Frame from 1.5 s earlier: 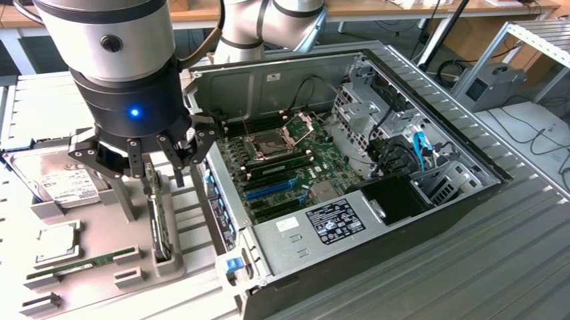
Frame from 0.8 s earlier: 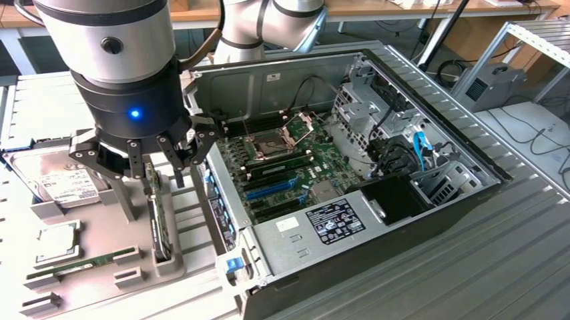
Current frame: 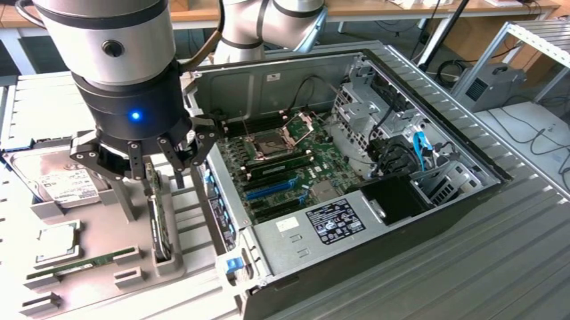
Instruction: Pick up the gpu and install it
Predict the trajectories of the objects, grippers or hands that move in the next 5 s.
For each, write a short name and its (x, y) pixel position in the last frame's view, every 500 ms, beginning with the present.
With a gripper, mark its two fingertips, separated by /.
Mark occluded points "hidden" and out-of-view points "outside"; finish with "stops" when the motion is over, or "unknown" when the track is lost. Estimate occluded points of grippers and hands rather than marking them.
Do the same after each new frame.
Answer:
black two-finger gripper: (148, 196)/(181, 188) (147, 196)/(180, 188) (146, 196)/(179, 188) (145, 196)/(178, 188) (142, 196)/(175, 188) (138, 196)/(171, 188) (134, 195)/(167, 187) (129, 195)/(162, 187) (127, 194)/(160, 186) (124, 194)/(157, 186) (122, 193)/(155, 185)

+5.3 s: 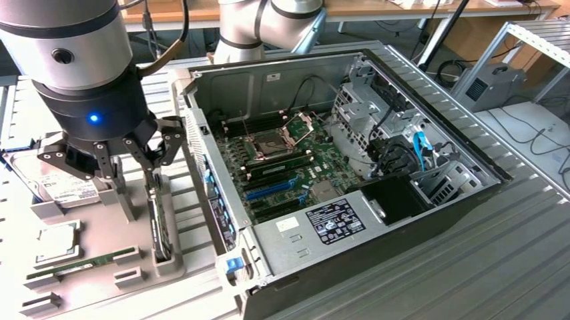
black two-finger gripper: (120, 193)/(153, 185) (119, 195)/(152, 187) (118, 197)/(150, 189) (119, 197)/(152, 190) (122, 197)/(155, 190) (126, 197)/(159, 189) (129, 198)/(162, 190) (128, 201)/(160, 194) (130, 206)/(162, 199) (132, 210)/(163, 203) (133, 211)/(164, 204)

